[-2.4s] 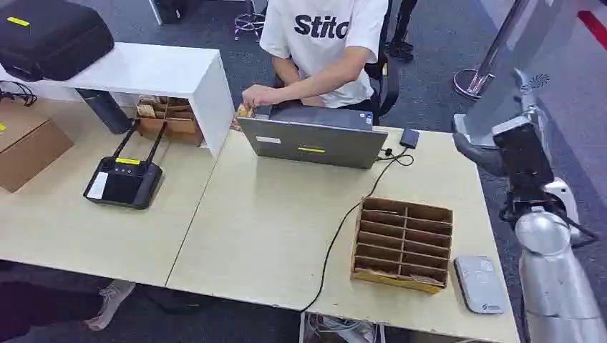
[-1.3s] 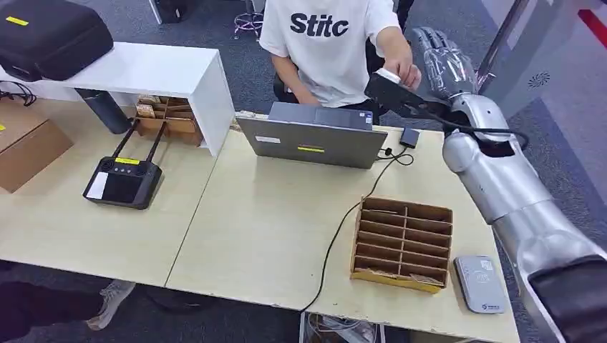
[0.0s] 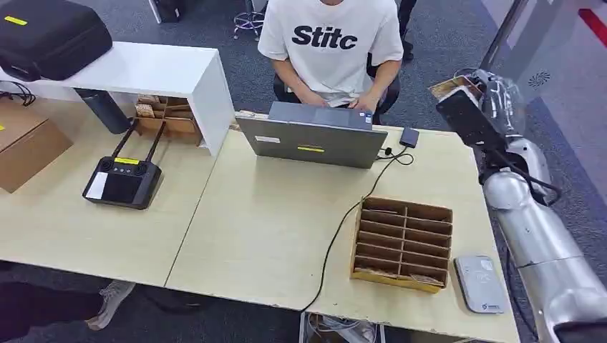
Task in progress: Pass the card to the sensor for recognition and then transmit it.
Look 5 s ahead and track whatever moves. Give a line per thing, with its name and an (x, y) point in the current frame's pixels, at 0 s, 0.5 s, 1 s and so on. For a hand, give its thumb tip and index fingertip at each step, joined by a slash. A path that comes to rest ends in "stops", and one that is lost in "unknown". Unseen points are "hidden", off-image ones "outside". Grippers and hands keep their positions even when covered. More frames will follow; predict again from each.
tan patterned card: (454, 91) (496, 153) (539, 216) (504, 244) (482, 267) (485, 257) (476, 181) (432, 91) (380, 67) (326, 84) (272, 101)
robot hand: (461, 93)/(467, 77) (505, 157)/(513, 144) (548, 222)/(560, 211) (514, 247)/(522, 235) (492, 267)/(499, 254) (493, 257)/(504, 244) (484, 185)/(498, 168) (437, 96)/(448, 76) (401, 66)/(409, 42) (397, 71)/(419, 27) (394, 76)/(428, 12)
human hand on the right: (352, 105)/(355, 113) (358, 108)/(361, 117) (363, 110)/(367, 120) (352, 108)/(355, 116) (347, 107)/(350, 114) (349, 104)/(350, 113) (350, 102)/(348, 112) (359, 99)/(365, 111) (354, 92)/(363, 106) (311, 99)/(314, 107) (268, 107)/(265, 107)
human hand on the left: (326, 102)/(324, 110) (321, 102)/(318, 109) (315, 102)/(312, 109) (326, 102)/(324, 110) (330, 102)/(329, 110) (328, 102)/(326, 110) (328, 102)/(326, 110) (325, 102)/(323, 110) stops

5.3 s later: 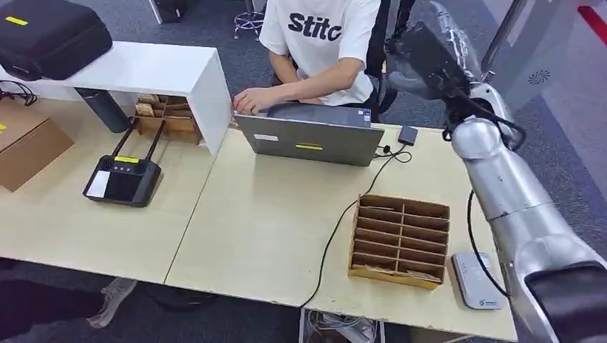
tan patterned card: hidden hidden hidden hidden hidden hidden hidden hidden (451, 123) (423, 63) (391, 54)
cardboard divider box: (401, 243) (401, 243) (401, 243) (401, 243) (400, 243) (394, 240) (388, 238) (390, 234) (391, 231) (393, 228) (397, 224)
robot hand: (392, 79)/(434, 4) (501, 126)/(566, 81) (520, 193)/(580, 156) (471, 221)/(524, 154) (431, 235)/(449, 176) (428, 227)/(439, 190) (426, 218)/(430, 204) (444, 178)/(444, 166) (443, 121)/(442, 109) (414, 63)/(413, 47) (386, 57)/(387, 36)
human hand on the right: (243, 111)/(235, 107) (241, 117)/(233, 124) (248, 116)/(238, 114) (252, 115)/(237, 106) (255, 109)/(241, 105) (280, 81)/(269, 83) (305, 53)/(298, 60) (333, 65)/(327, 74) (369, 117)/(369, 129) (395, 182)/(402, 197) (391, 179)/(401, 195)
human hand on the left: (322, 101)/(319, 109) (326, 101)/(322, 108) (324, 100)/(322, 108) (325, 100)/(322, 108) (326, 101)/(323, 108) (325, 101)/(322, 109) (324, 101)/(322, 109) (325, 101)/(322, 109) (331, 98)/(329, 105) (350, 73)/(354, 78) (368, 51)/(379, 52)

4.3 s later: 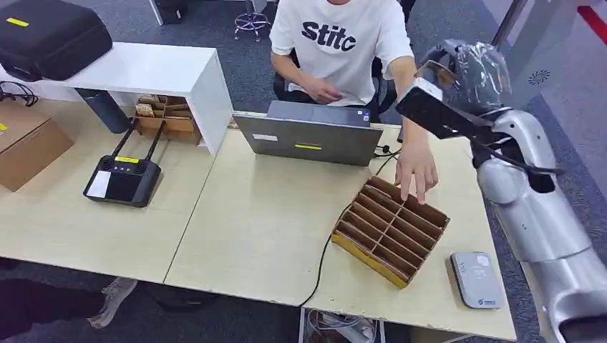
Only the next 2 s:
tan patterned card: (438, 74) (401, 47) (380, 62) hidden (247, 97)
robot hand: (427, 73)/(426, 59) (394, 49)/(394, 30) (376, 65)/(378, 43) (370, 68)/(378, 44) (389, 64)/(432, 2)
human hand on the right: (398, 184)/(404, 199) (390, 178)/(398, 194) (393, 180)/(403, 195) outside (406, 90)/(418, 100)
human hand on the left: (340, 93)/(338, 99) (365, 44)/(377, 46) (370, 58)/(379, 58) (340, 65)/(348, 68) (246, 89)/(252, 90)

